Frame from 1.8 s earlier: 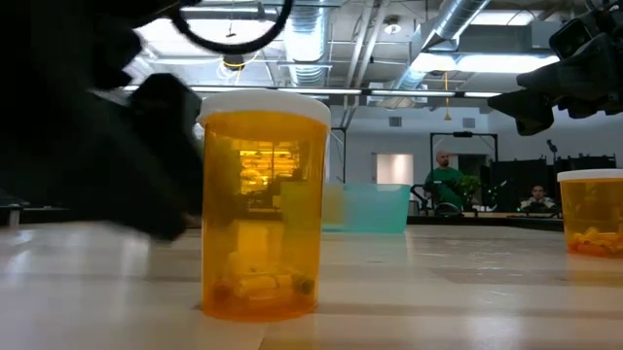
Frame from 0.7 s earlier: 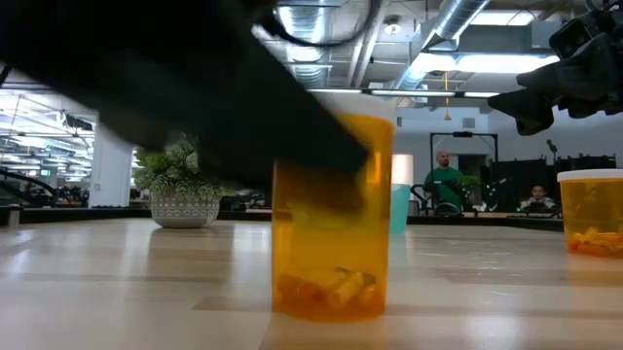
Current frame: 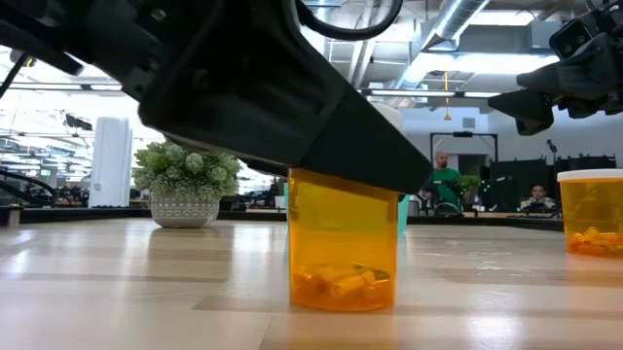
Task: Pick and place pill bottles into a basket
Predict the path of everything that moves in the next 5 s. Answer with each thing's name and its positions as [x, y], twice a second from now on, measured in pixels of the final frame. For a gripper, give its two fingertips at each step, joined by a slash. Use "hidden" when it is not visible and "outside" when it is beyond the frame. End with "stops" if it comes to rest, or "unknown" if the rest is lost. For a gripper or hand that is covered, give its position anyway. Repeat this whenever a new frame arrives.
orange pill bottle with white cap: [345, 205] [384, 23] [372, 75] [376, 132] [376, 167] [373, 182] [375, 198] [376, 205] stops
robot's left gripper: [401, 193]/[413, 190] [402, 19]/[421, 3] [372, 70]/[385, 62] [385, 130]/[398, 127] [378, 168]/[392, 164] [371, 178]/[386, 176] [374, 179]/[391, 177] [387, 160]/[405, 157] outside outside outside

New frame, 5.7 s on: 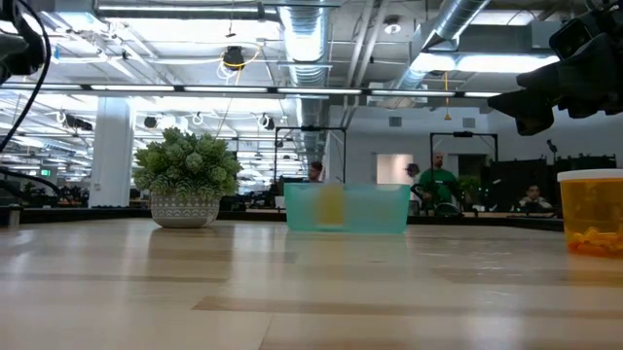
robot's left gripper: outside outside outside outside [132, 47]/[78, 13] [161, 74]/[125, 50] [167, 100]/[146, 79] [157, 94]/[134, 72] stops
robot's right gripper: [518, 85]/[490, 102] [518, 85]/[490, 102] [518, 85]/[490, 102] [518, 85]/[490, 102] [518, 85]/[490, 102] [518, 85]/[490, 102] [518, 85]/[490, 102] [518, 85]/[490, 102] [518, 85]/[490, 102] [502, 54]/[481, 73] [517, 73]/[496, 93]

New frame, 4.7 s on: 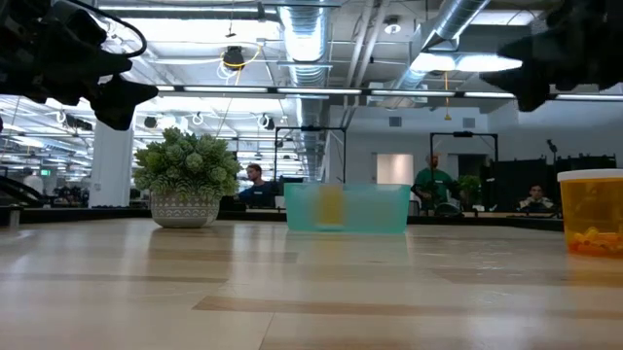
orange pill bottle with white cap: hidden hidden hidden hidden hidden hidden hidden hidden hidden [437, 116] [375, 137]
robot's right gripper: [497, 57]/[480, 76] [568, 74]/[533, 97] outside outside outside outside outside outside outside [408, 120]/[393, 121] [374, 146]/[373, 147]

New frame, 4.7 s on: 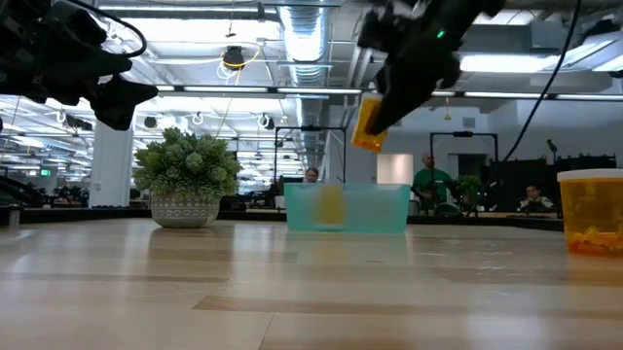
orange pill bottle with white cap: [372, 122] [377, 147] [371, 189] [370, 201] [370, 207] stops
orange pill bottle with white cap: [597, 213] [597, 213] [597, 213] [597, 213] [597, 213] [597, 213] [597, 213] [597, 213] [598, 213] [564, 195] [453, 141]
robot's right gripper: [377, 132]/[371, 131] [376, 151]/[376, 153] [372, 195]/[373, 196] [370, 195]/[371, 197] [392, 107]/[383, 116] [528, 58]/[495, 76] [618, 103]/[559, 121] outside/[575, 168] outside/[562, 189] [585, 174]/[548, 179] [453, 112]/[438, 118]

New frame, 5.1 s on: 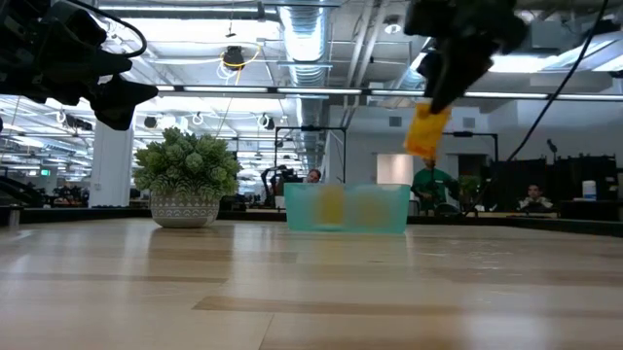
orange pill bottle with white cap: [427, 128] [413, 155] [399, 181] [386, 208] stops
robot's right gripper: [436, 112]/[425, 116] [403, 133]/[398, 136] [399, 180]/[393, 182] [382, 150]/[376, 156] [447, 6]/[426, 34] outside/[492, 10] outside outside outside/[585, 55] stops

